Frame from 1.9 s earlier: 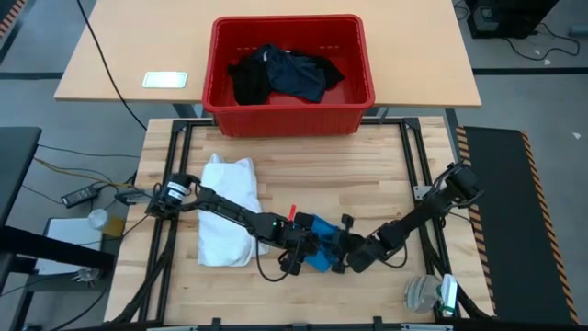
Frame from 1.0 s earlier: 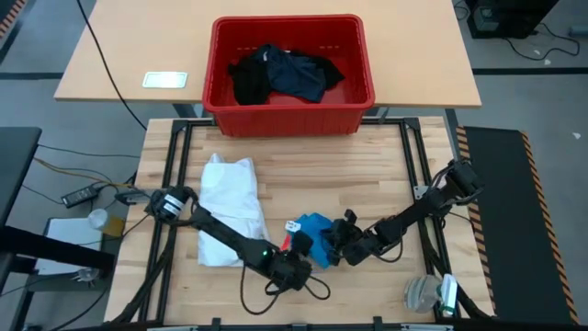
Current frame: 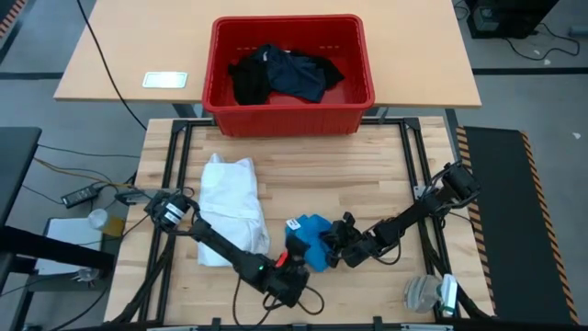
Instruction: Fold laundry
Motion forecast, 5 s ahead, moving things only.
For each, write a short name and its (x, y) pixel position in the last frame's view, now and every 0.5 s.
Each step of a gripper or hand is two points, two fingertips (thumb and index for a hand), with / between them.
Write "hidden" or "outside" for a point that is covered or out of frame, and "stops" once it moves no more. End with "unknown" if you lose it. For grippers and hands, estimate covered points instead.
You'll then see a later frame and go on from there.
bright blue garment: (309, 242) (308, 243) (308, 245) (306, 243) (299, 237) (267, 202) (231, 191) (228, 194) (229, 202) stops
robot's left gripper: (310, 244)/(306, 259) (310, 245)/(303, 260) (310, 240)/(303, 254) (307, 247)/(306, 247) (300, 230)/(300, 230) (263, 199)/(263, 200) (232, 186)/(232, 186) (223, 191)/(223, 192) (229, 210)/(230, 226) (247, 211)/(251, 228) (280, 209)/(281, 223)
robot's right gripper: (319, 237)/(321, 235) (319, 239)/(320, 236) (318, 240)/(319, 237) (318, 243)/(319, 241) (334, 235)/(335, 233) (334, 237)/(335, 235) (333, 237)/(334, 235) (333, 237)/(334, 235) (332, 237)/(333, 235) (331, 238)/(332, 236) (321, 229)/(322, 227)

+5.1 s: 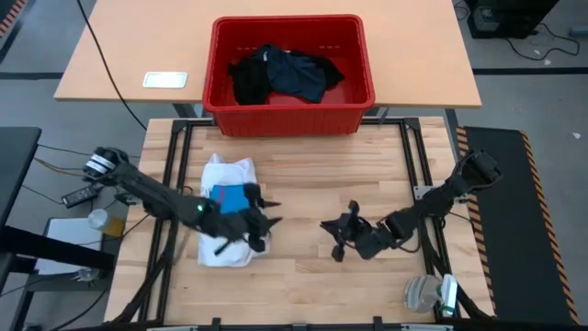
human hand: outside outside outside outside (319, 299)/(337, 286) (329, 295)/(345, 279) (339, 302)/(350, 284) (339, 290)/(351, 278) (340, 304)/(356, 292) (312, 288)/(332, 274) (308, 286)/(328, 270)
robot's left gripper: (281, 204)/(282, 217) (269, 170)/(273, 182) (249, 146)/(254, 157) (245, 137)/(250, 147) stops
robot's right gripper: (320, 225)/(321, 223) (310, 175)/(311, 173) (302, 131)/(304, 127) (285, 99)/(288, 94) (293, 71)/(301, 64) (304, 97)/(318, 87) (316, 120)/(324, 114) (313, 88)/(313, 88) (307, 50)/(308, 50) (289, 71)/(296, 64) (287, 93)/(300, 83)

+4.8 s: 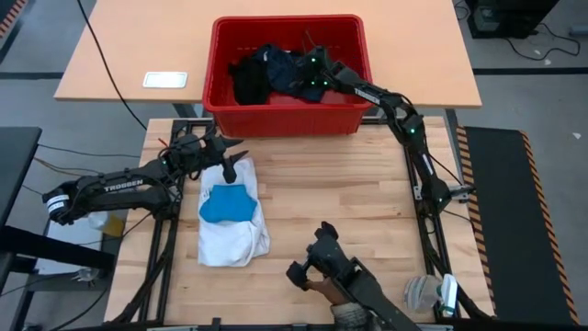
navy garment with white tag: (293, 74) (293, 74) (288, 80) (289, 82) (292, 82) (297, 80) (302, 78) (315, 113) (323, 217) (324, 238) (324, 238)
human hand: (306, 284)/(327, 268) (311, 291)/(331, 274) (317, 307)/(331, 293) (316, 294)/(328, 282) (315, 287)/(327, 275) outside outside outside outside outside outside
robot's left gripper: (244, 141)/(248, 151) (244, 142)/(249, 151) (245, 142)/(249, 151) (245, 142)/(249, 151) (244, 142)/(249, 151) (245, 142)/(249, 152) (244, 142)/(248, 151) (242, 149)/(245, 159) (245, 157)/(245, 169) (245, 152)/(246, 163) (252, 162)/(252, 174)
robot's right gripper: (285, 85)/(298, 75) (289, 106)/(300, 97) (286, 125)/(290, 115) (289, 114)/(289, 113) (289, 64)/(289, 64) (287, 58)/(287, 58) (290, 34)/(290, 34) (317, 92)/(317, 91) (318, 146)/(319, 140) (321, 174)/(324, 160) (313, 218)/(312, 204)

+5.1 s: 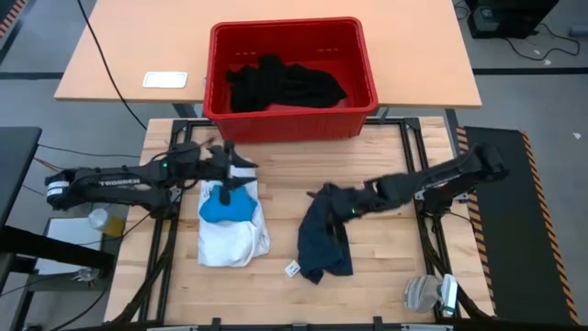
navy garment with white tag: (324, 238) (324, 234) (321, 220) (319, 206) (319, 207) (319, 207) (319, 207) (319, 205) stops
robot's left gripper: (259, 167)/(258, 179) (278, 223)/(273, 235) (283, 253)/(281, 265) (287, 251)/(286, 263) (288, 244)/(288, 256) (294, 231)/(296, 241) (293, 231)/(296, 241) (281, 211)/(284, 219) (279, 224)/(280, 233) stops
robot's right gripper: (313, 230)/(312, 216) (326, 251)/(324, 237) (322, 266)/(322, 254) (310, 228)/(316, 219) (317, 230)/(321, 219) (320, 224)/(326, 213) (320, 224)/(326, 213) (319, 224)/(326, 214) (308, 225)/(312, 214) (315, 226)/(318, 211) (314, 215)/(314, 213)

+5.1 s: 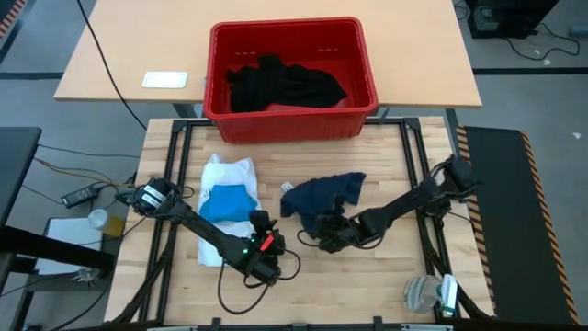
navy garment with white tag: (322, 201) (322, 211) (322, 211) (322, 211) (324, 211) (324, 207) (313, 189) (302, 170) (307, 162) (314, 158) (313, 165)
robot's left gripper: (277, 219)/(279, 227) (281, 225)/(283, 235) (278, 225)/(279, 234) (278, 226)/(279, 236) (279, 228)/(280, 238) (281, 225)/(284, 235) (292, 218)/(296, 229) (300, 219)/(303, 230) (296, 199)/(302, 208) (295, 182)/(302, 190) (302, 184)/(305, 188)
robot's right gripper: (315, 214)/(315, 213) (317, 211)/(318, 210) (320, 218)/(321, 212) (320, 219)/(322, 209) (321, 214)/(321, 211) (324, 189)/(324, 188) (319, 161)/(320, 160) (320, 151)/(321, 150) (328, 128)/(329, 127) (325, 129)/(327, 128) (322, 136)/(324, 135)

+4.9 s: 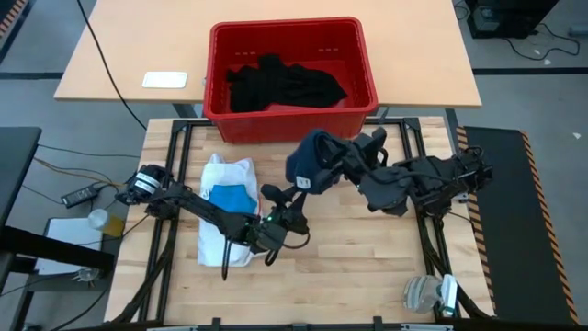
navy garment with white tag: (313, 162) (314, 177) (308, 227) (303, 247) (300, 247) (297, 246) (302, 245) (307, 244) (311, 243) (311, 241) (315, 239)
robot's left gripper: (300, 183)/(306, 190) (306, 204)/(306, 204) (281, 227)/(281, 227) (274, 239)/(274, 239) (272, 234)/(272, 234) (270, 230)/(269, 240) (288, 247)/(285, 256) (303, 253)/(300, 263) (299, 245)/(298, 257) (298, 243)/(297, 249) (294, 228)/(294, 229)
robot's right gripper: (321, 135)/(323, 134) (331, 144)/(332, 142) (348, 204)/(349, 202) (356, 234)/(356, 233) (343, 247)/(343, 245) (335, 243)/(335, 242) (329, 223)/(330, 222) (330, 220)/(330, 219) (330, 222)/(330, 221) (327, 224)/(328, 223) (342, 224)/(343, 223)

